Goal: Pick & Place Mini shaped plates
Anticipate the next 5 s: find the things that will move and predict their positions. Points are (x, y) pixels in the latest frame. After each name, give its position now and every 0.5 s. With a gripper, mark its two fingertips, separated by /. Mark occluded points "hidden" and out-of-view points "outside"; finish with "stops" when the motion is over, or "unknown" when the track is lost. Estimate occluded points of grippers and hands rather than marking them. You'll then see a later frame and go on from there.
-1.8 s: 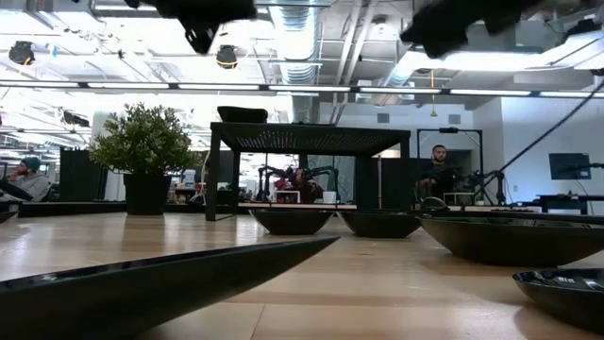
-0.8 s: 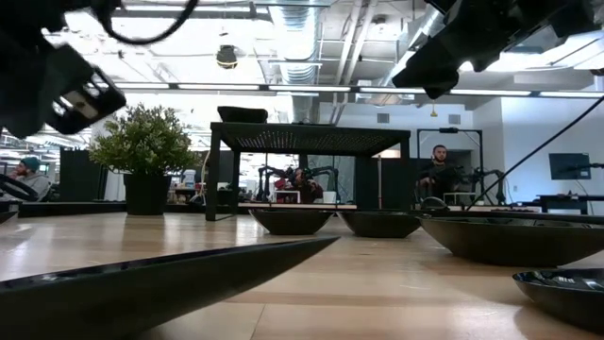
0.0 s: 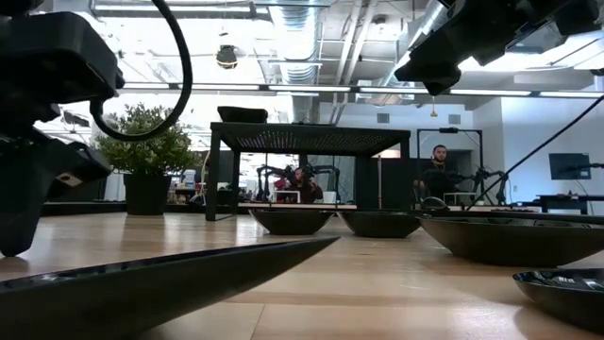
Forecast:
black teardrop mini plate: hidden (83, 110) (280, 51) (310, 87) (311, 104) (312, 115) (312, 125) stops
robot's left gripper: (22, 264)/outside (140, 119)/(139, 119) (302, 29)/(302, 29) (311, 90)/(311, 90) (310, 99)/(310, 99) (310, 97)/(310, 97) (319, 78)/(320, 77) (299, 23)/(296, 18) (263, 31)/(254, 24) (268, 34)/(260, 29) (269, 33)/(261, 27)
robot's right gripper: (411, 57)/(398, 73) (410, 57)/(396, 73) (408, 57)/(393, 70) (401, 67)/(389, 80) (400, 66)/(389, 79) (400, 66)/(389, 79) (398, 63)/(387, 75) (394, 54)/(381, 71) outside/(387, 40) outside outside/(602, 283)

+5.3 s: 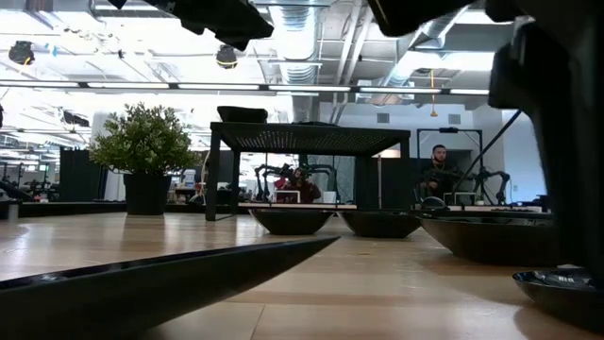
black teardrop mini plate: (579, 297) (592, 288) (596, 284) (589, 284) (589, 283) (525, 208) (443, 115) (362, 21) hidden hidden hidden
robot's left gripper: (270, 32)/(262, 26) (270, 31)/(262, 26) (271, 30)/(262, 25) (271, 31)/(262, 25) (271, 31)/(262, 25) (270, 16)/(262, 10) outside outside outside outside outside
robot's right gripper: outside/(597, 267) outside outside outside outside (460, 63)/(458, 64) (327, 53)/(327, 53) (328, 5)/(328, 5) outside outside (307, 18)/(307, 18)

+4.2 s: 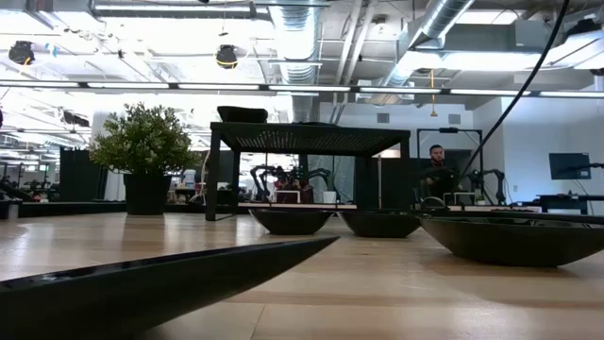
black teardrop mini plate: hidden hidden hidden (317, 68) (316, 85) (313, 107) (313, 114) (313, 118) (313, 121) stops
robot's right gripper: outside outside (305, 46)/(305, 46) (308, 68)/(308, 68) (308, 77)/(308, 77) (306, 109)/(306, 109) (308, 114)/(308, 114) (316, 116)/(316, 116) (312, 118)/(311, 118) (314, 120)/(312, 119) (345, 52)/(342, 52)

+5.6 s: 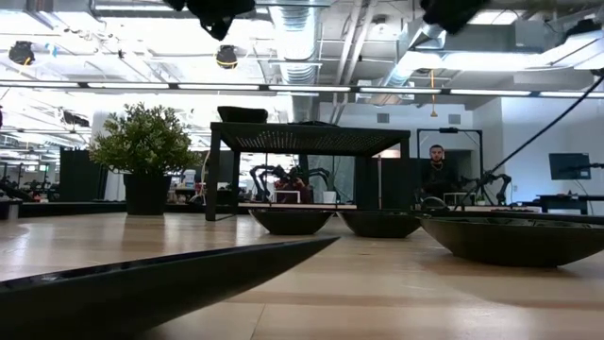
black teardrop mini plate: (132, 288) (132, 288) (132, 288) (132, 288) (133, 288) (149, 258) (223, 117) (295, 36) (311, 86) (312, 105) (309, 116)
robot's left gripper: (251, 5)/outside (206, 63)/(181, 44) (195, 170)/(159, 148) (192, 236)/(150, 218) (181, 269)/(138, 256) (150, 278)/(148, 277) (241, 103)/(241, 103) (282, 33)/(282, 33) (307, 82)/(307, 82) (300, 99)/(300, 99) (299, 102)/(299, 102)
robot's right gripper: (431, 12)/(424, 20) (415, 82)/(409, 88) (425, 65)/(419, 74) (428, 67)/(420, 74) (429, 68)/(420, 74) (429, 68)/(420, 74) (428, 66)/(419, 72) (387, 61)/(382, 65) (347, 95)/(349, 96) (335, 116)/(336, 116) (326, 120)/(326, 120)

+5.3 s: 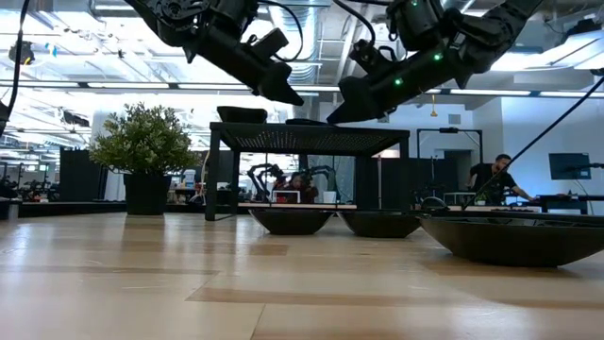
robot's left gripper: (298, 101)/(300, 102) (297, 104)/(297, 104) (297, 78)/(297, 78) outside outside outside outside outside outside (204, 37)/(203, 36) (206, 40)/(205, 40)
robot's right gripper: (328, 120)/(328, 120) (324, 119)/(324, 119) (322, 110)/(322, 110) (295, 77)/(295, 77) (296, 107)/(296, 107) (293, 112)/(293, 112) (294, 127)/(294, 127) (298, 118)/(298, 118) (317, 30)/(317, 30) (355, 31)/(355, 31) (360, 126)/(358, 132)

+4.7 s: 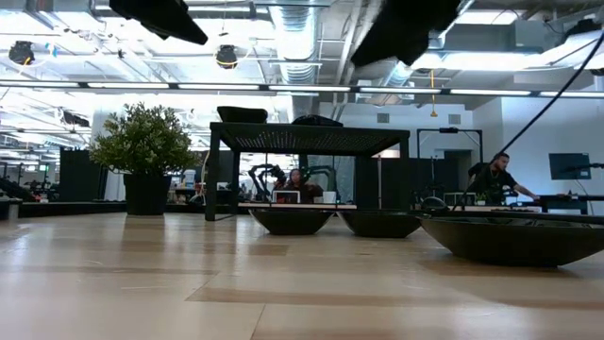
black round mini dish: (380, 224) (380, 224) (376, 222) (373, 144) (372, 87) (374, 113) (368, 127) stops
robot's right gripper: (351, 62)/(351, 63) (385, 184)/(382, 186) (389, 228)/(387, 224) (390, 194)/(390, 194) (381, 76)/(381, 76) (379, 120)/(379, 120) (376, 126)/(376, 124) (348, 61)/(348, 65) (238, 119)/(248, 127) (262, 201)/(275, 202) (248, 193)/(262, 198)

